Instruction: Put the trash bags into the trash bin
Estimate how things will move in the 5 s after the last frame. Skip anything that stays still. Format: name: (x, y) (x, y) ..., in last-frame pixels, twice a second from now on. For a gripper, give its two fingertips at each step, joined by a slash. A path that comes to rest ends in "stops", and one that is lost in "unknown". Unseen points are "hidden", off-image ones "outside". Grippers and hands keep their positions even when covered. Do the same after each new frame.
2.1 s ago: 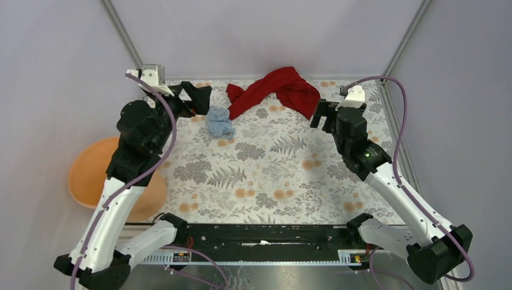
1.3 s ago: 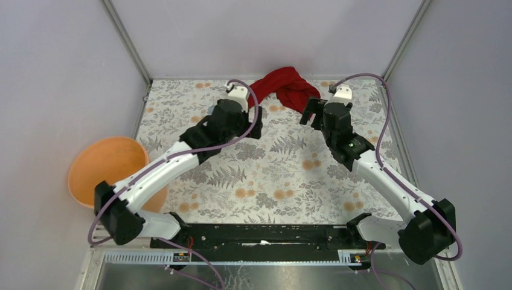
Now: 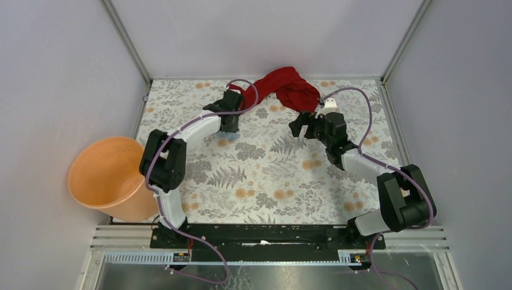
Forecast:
light blue plastic trash bag: (225, 127) (262, 134) (278, 162) (283, 173) (290, 176) (290, 176) (291, 168) (289, 155) (284, 158) (280, 163) (280, 161)
robot's left gripper: (229, 129)/(231, 129) (255, 140)/(255, 140) (268, 171)/(268, 171) (262, 182)/(274, 190) (256, 173)/(272, 181) (261, 186)/(276, 190) (266, 178)/(283, 182) (256, 166)/(272, 171) (252, 163)/(267, 167) (243, 154)/(258, 157) (267, 165)/(276, 168)
robot's right gripper: (290, 124)/(308, 123) (284, 126)/(300, 125) (290, 132)/(307, 132) (292, 153)/(308, 156) (289, 155)/(300, 157) (294, 158)/(308, 160) (295, 152)/(295, 152) (286, 136)/(286, 136) (283, 141)/(283, 141) (279, 146)/(279, 146) (273, 145)/(273, 145)

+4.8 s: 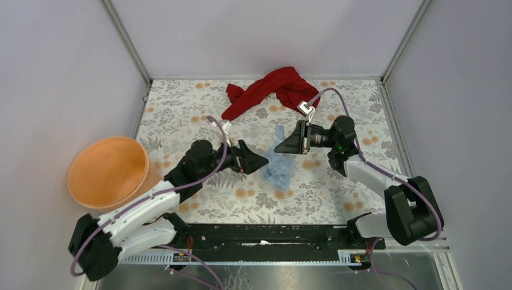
light blue plastic trash bag: (279, 163) (281, 159) (267, 165) (283, 178) (281, 182) (280, 185) (279, 186) (279, 187) (275, 173) (269, 76) (262, 136)
robot's left gripper: (255, 156)/(268, 160) (273, 166)/(274, 167) (270, 155)/(270, 155) (283, 195)/(283, 195) (281, 196)/(281, 196) (281, 197)/(281, 197) (263, 170)/(282, 176) (254, 168)/(267, 164) (263, 173)/(263, 173) (245, 65)/(245, 65) (231, 126)/(231, 126)
robot's right gripper: (274, 149)/(274, 149) (273, 146)/(273, 146) (275, 144)/(285, 147) (290, 151)/(310, 155) (301, 160)/(321, 165) (301, 180)/(315, 185) (306, 178)/(306, 178) (304, 176)/(304, 176) (306, 174)/(306, 174) (311, 72)/(311, 72) (297, 117)/(297, 117)

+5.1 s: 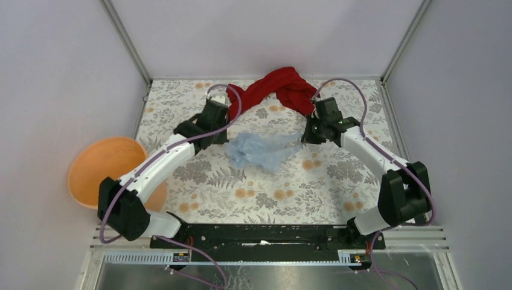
light blue plastic trash bag: (260, 151) (262, 91) (258, 132) (263, 105) (257, 122) (243, 48) (258, 110) (261, 117) (252, 78) (253, 118) (238, 83)
robot's left gripper: (222, 135)/(222, 135) (186, 95)/(186, 95) (208, 114)/(208, 114) (224, 69)/(224, 69) (211, 136)/(211, 136) (178, 75)/(178, 75) (204, 60)/(204, 60) (211, 124)/(211, 124) (189, 47)/(189, 47) (214, 152)/(214, 152) (183, 58)/(183, 58)
robot's right gripper: (302, 139)/(302, 139) (335, 93)/(335, 93) (318, 116)/(318, 116) (306, 71)/(306, 71) (303, 142)/(303, 142) (314, 80)/(314, 80) (301, 75)/(301, 75) (299, 121)/(299, 121) (317, 42)/(317, 42) (296, 145)/(296, 145) (311, 65)/(311, 65)

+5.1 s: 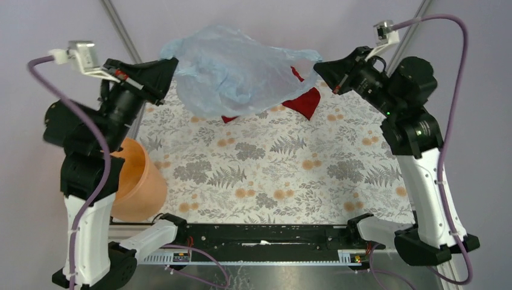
light blue plastic trash bag: (235, 72) (242, 107) (242, 95) (268, 77) (245, 106) (236, 112) (244, 79) (264, 103) (263, 110) (241, 134) (234, 137)
robot's left gripper: (178, 56)/(178, 56) (196, 108)/(196, 108) (271, 55)/(271, 55) (224, 104)/(224, 104) (213, 59)/(213, 59) (212, 143)/(212, 143) (189, 62)/(189, 62) (217, 115)/(217, 115) (216, 115)/(216, 115) (218, 117)/(218, 117) (245, 106)/(245, 106)
robot's right gripper: (314, 65)/(314, 65) (293, 113)/(293, 113) (262, 65)/(262, 65) (277, 85)/(277, 85) (285, 60)/(285, 60) (286, 147)/(286, 147) (302, 74)/(302, 74) (292, 121)/(292, 121) (287, 121)/(287, 121) (288, 116)/(288, 116) (269, 106)/(269, 106)

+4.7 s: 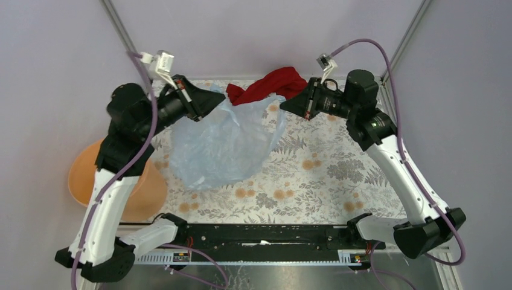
light blue plastic trash bag: (222, 143) (244, 131) (258, 116) (250, 137) (248, 140) (267, 138) (283, 139) (285, 142) (284, 139) (303, 125) (326, 108)
orange trash bin: (117, 178) (117, 178) (117, 178) (117, 178) (117, 178) (117, 178) (117, 178) (118, 179) (142, 170) (192, 152) (234, 153)
robot's left gripper: (226, 94)/(226, 94) (245, 108)/(245, 108) (244, 99)/(244, 99) (251, 97)/(251, 97) (259, 105)/(259, 105) (194, 111)/(220, 105) (130, 148)/(153, 133) (136, 153)/(146, 144) (155, 140)/(155, 140) (232, 138)/(232, 138) (278, 154)/(279, 154)
robot's right gripper: (280, 105)/(280, 105) (264, 108)/(264, 108) (259, 106)/(260, 106) (248, 112)/(253, 111) (250, 121)/(252, 120) (275, 116)/(275, 116) (286, 115)/(286, 115) (288, 121)/(288, 121) (293, 116)/(293, 116) (310, 98)/(310, 98) (340, 78)/(340, 78)

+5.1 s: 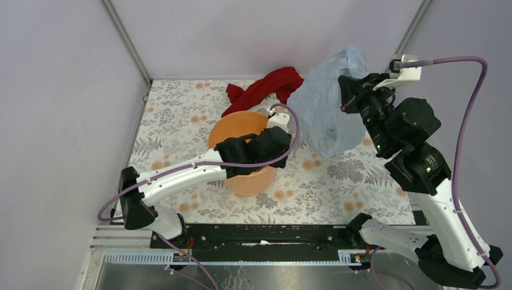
light blue plastic trash bag: (330, 104) (307, 82) (244, 101) (258, 129) (253, 131) (246, 135) (248, 139) (247, 140) (244, 139) (243, 146) (246, 155)
robot's left gripper: (278, 153)/(287, 156) (241, 136)/(261, 148) (198, 134)/(217, 145) (224, 128)/(247, 135) (236, 139)/(250, 138) (212, 141)/(234, 145) (234, 138)/(253, 140) (220, 143)/(239, 146) (198, 94)/(224, 88) (229, 108)/(250, 107) (242, 149)/(249, 149)
robot's right gripper: (340, 76)/(340, 76) (300, 51)/(300, 51) (268, 68)/(268, 68) (279, 108)/(279, 108) (265, 113)/(265, 113) (248, 121)/(248, 121) (244, 133)/(244, 133) (245, 141)/(245, 141) (246, 147)/(246, 147) (250, 164)/(250, 164) (246, 148)/(246, 148)

